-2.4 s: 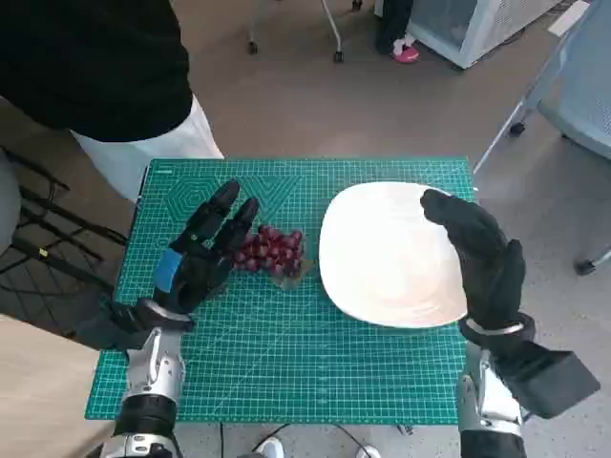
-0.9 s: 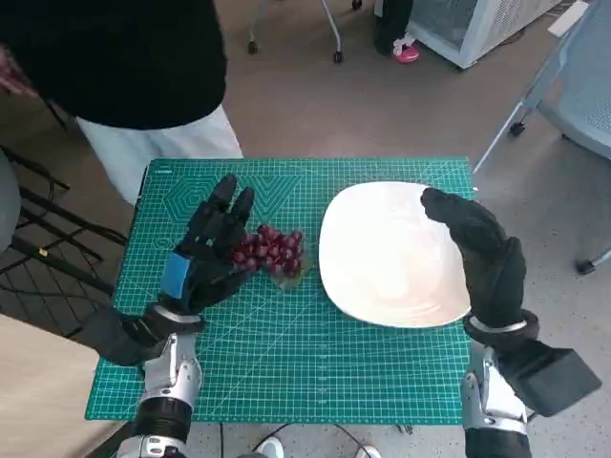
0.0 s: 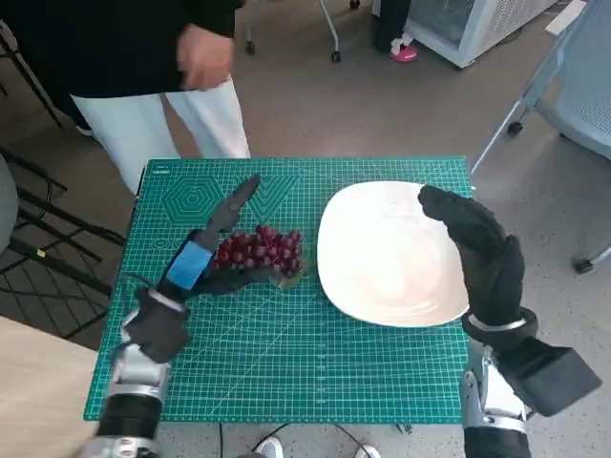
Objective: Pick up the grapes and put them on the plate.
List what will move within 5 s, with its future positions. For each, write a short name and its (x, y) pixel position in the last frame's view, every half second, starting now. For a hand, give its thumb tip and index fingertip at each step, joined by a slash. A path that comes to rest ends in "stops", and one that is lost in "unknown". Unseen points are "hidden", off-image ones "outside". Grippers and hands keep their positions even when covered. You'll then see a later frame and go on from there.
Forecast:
left robot hand: (271, 273)/(256, 178) (272, 275)/(276, 182) (280, 274)/(287, 191) (282, 272)/(287, 202) (281, 271)/(284, 208) (281, 268)/(281, 208) (281, 264)/(279, 207) (281, 262)/(284, 211) (281, 260)/(289, 215) stops
right robot hand: (513, 239)/(424, 191) (515, 237)/(423, 190) (517, 237)/(425, 189) (520, 239)/(429, 190) (522, 239)/(430, 191) (522, 240)/(430, 192) (522, 240)/(431, 193) (524, 242)/(433, 194) stops
human hand: (185, 86)/(200, 90) (234, 70)/(247, 82) (210, 48)/(223, 60) (184, 44)/(191, 52) (170, 39)/(178, 45) (166, 37)/(175, 44) (164, 35)/(173, 44) stops

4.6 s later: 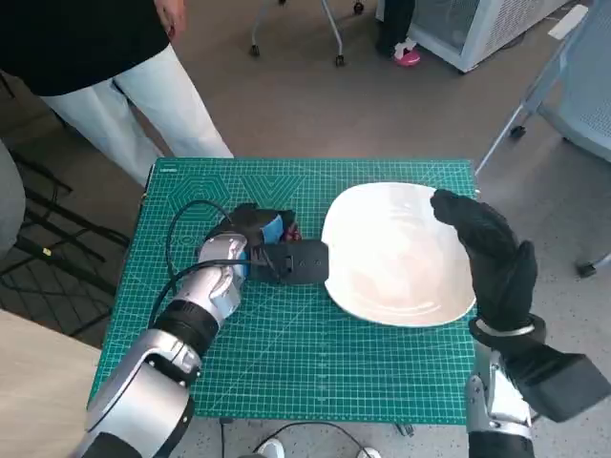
bunch of red grapes: (260, 246) (258, 246) (257, 245) (257, 244) (256, 245) (256, 245) (272, 237) (285, 223) (295, 210) (307, 216) (346, 211)
left robot hand: (281, 258)/(291, 216) (280, 257)/(293, 219) (279, 256)/(292, 218) (279, 255)/(290, 217) (279, 255)/(291, 218) (279, 255)/(291, 219) (292, 247)/(306, 209) (298, 234)/(319, 193) (300, 221)/(330, 179) (310, 227)/(343, 185) (349, 224)/(381, 182)
right robot hand: (527, 244)/(436, 195) (527, 244)/(436, 195) (526, 239)/(436, 191) (526, 233)/(435, 187) (526, 231)/(435, 185) (525, 229)/(434, 183) (527, 226)/(435, 178) (530, 225)/(437, 176) (533, 227)/(439, 176) (542, 230)/(445, 177) (557, 240)/(457, 182)
human hand: (168, 32)/(175, 40) (165, 31)/(172, 40) (167, 37)/(175, 46) (169, 44)/(178, 52) (179, 69)/(188, 78) (189, 94)/(199, 103) (197, 106)/(205, 115) (204, 120)/(211, 130) (209, 135)/(216, 145) (208, 143)/(216, 153) (210, 145)/(219, 156)

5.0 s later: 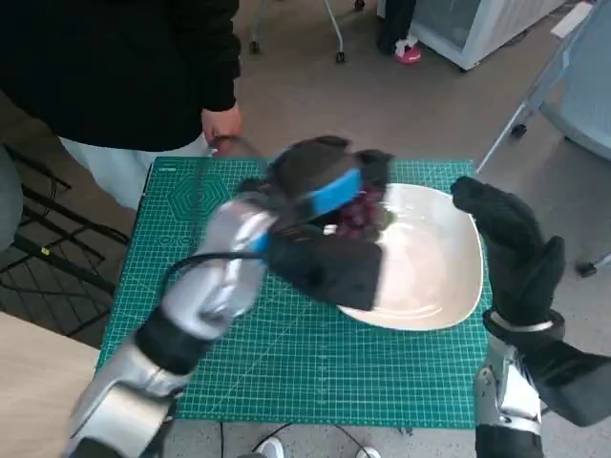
bunch of red grapes: (346, 211) (390, 213) (395, 225) (393, 241) (394, 261) (396, 270) stops
left robot hand: (349, 224)/(381, 182) (398, 227)/(429, 191) (406, 235)/(436, 202) (403, 247)/(438, 209) (399, 254)/(442, 205) (384, 252)/(435, 189) (353, 249)/(404, 170) (283, 250)/(304, 149) (238, 253)/(240, 140) (231, 258)/(233, 144) (228, 261)/(231, 145)
right robot hand: (557, 240)/(457, 182) (580, 258)/(480, 193) (589, 263)/(491, 199) (590, 264)/(493, 199) (586, 263)/(489, 198) (578, 260)/(482, 195) (569, 254)/(475, 190) (559, 248)/(466, 188) (551, 244)/(457, 187) (546, 242)/(452, 185) (548, 238)/(451, 182)
human hand: (210, 145)/(219, 156) (203, 145)/(211, 156) (204, 146)/(213, 156) (206, 145)/(215, 156) (204, 145)/(214, 156) (197, 145)/(208, 156) (188, 144)/(200, 156) outside outside outside outside

